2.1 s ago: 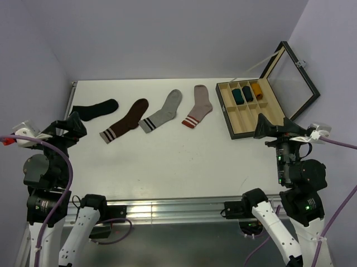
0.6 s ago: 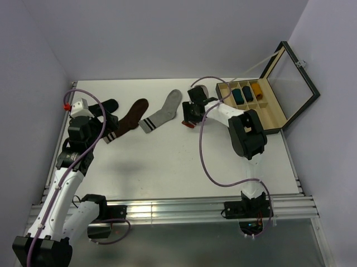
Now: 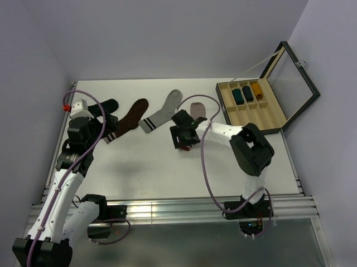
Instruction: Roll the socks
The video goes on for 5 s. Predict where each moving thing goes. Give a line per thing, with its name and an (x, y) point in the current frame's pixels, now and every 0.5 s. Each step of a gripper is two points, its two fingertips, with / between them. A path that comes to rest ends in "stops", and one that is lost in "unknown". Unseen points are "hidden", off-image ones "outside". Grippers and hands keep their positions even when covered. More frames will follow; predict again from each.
pink sock with red striped cuff: (195, 127) (195, 128) (195, 128) (194, 129) (194, 129) (191, 132) (188, 133) stops
robot's left gripper: (99, 125)/(116, 117) (98, 126)/(116, 118) (98, 126)/(116, 118) (98, 126)/(116, 118) (98, 126)/(116, 118) (99, 126)/(116, 118) (111, 133)/(126, 124) (135, 142)/(148, 133) (145, 144)/(157, 136) (157, 144)/(162, 140) (165, 145)/(166, 144)
robot's right gripper: (178, 147)/(190, 143) (182, 149)/(191, 144) (184, 151)/(189, 147) (182, 153)/(187, 149) (182, 154)/(186, 150) (178, 154)/(178, 154) (169, 152)/(169, 152) (172, 150)/(172, 150) (174, 150)/(174, 150) stops

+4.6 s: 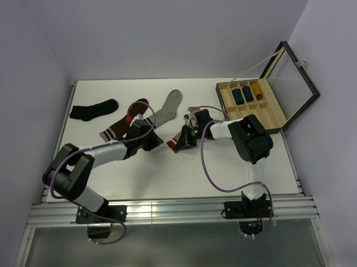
robot's left gripper: (159, 144)/(163, 141) (165, 145)/(166, 145) (169, 144)/(169, 144) (170, 143)/(171, 143) (172, 141)/(172, 140) (168, 142)/(169, 142) (164, 144)/(167, 142) (167, 144)/(169, 143) (169, 143)/(171, 142) (170, 142)/(171, 142) (172, 141)/(173, 141)

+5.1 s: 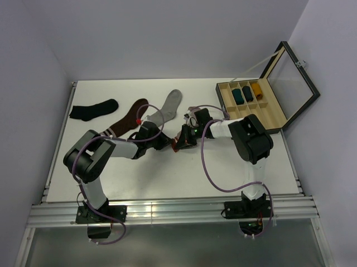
robot's left gripper: (172, 141)/(172, 141) (171, 141)/(171, 140) (171, 140)/(171, 140) (170, 140)/(171, 139) (169, 139)/(170, 138) (169, 139)/(169, 139) (169, 139)/(169, 139) (163, 140)/(169, 136) (164, 142)/(167, 140) (168, 139)/(171, 137) (170, 137)/(173, 135)
robot's right gripper: (175, 148)/(176, 148) (179, 142)/(183, 141) (175, 144)/(180, 143) (178, 145)/(179, 144) (174, 141)/(177, 140) (175, 145)/(178, 144) (175, 146)/(176, 145) (177, 144)/(177, 144) stops

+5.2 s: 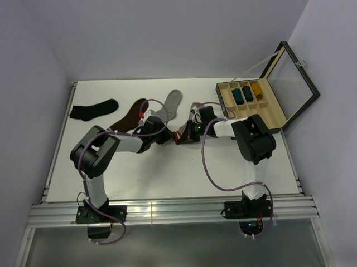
pink sock with red striped cuff: (190, 124) (192, 124) (193, 123) (194, 123) (191, 125) (188, 128) stops
robot's left gripper: (171, 136)/(174, 134) (172, 134)/(174, 133) (173, 133)/(174, 133) (170, 135)/(171, 134) (170, 135)/(171, 135) (164, 142)/(165, 142) (153, 149)/(159, 145) (157, 150)/(162, 147) (162, 145)/(165, 143) (165, 143)/(168, 141) (167, 141)/(168, 141)
robot's right gripper: (179, 142)/(179, 142) (179, 141)/(179, 141) (181, 137)/(185, 137) (177, 138)/(181, 138) (174, 138)/(178, 137) (172, 144)/(172, 144) (169, 148)/(169, 148) (172, 147)/(172, 147) stops

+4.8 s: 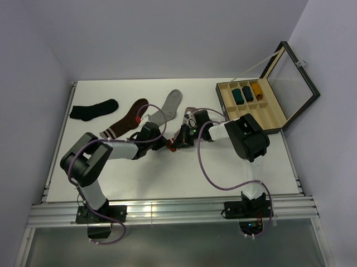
robot's left gripper: (167, 142)/(168, 141) (166, 141)/(167, 141) (165, 141)/(165, 141) (164, 142)/(165, 141) (161, 143)/(167, 140) (157, 146)/(165, 142) (160, 143)/(165, 139) stops
robot's right gripper: (172, 147)/(172, 147) (172, 140)/(176, 140) (171, 147)/(175, 146) stops

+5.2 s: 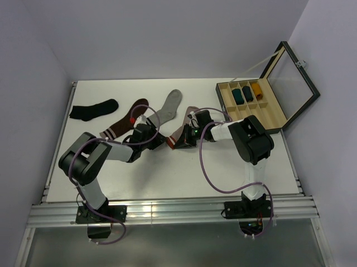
robot's left gripper: (163, 140)/(166, 138) (165, 140)/(167, 138) (167, 138)/(170, 137) (166, 139)/(170, 137) (167, 138)/(170, 136) (167, 138)/(170, 136) (166, 138)/(169, 136) (165, 138)/(169, 136) (156, 144)/(164, 139) (162, 150)/(169, 145) (167, 147)/(173, 143)

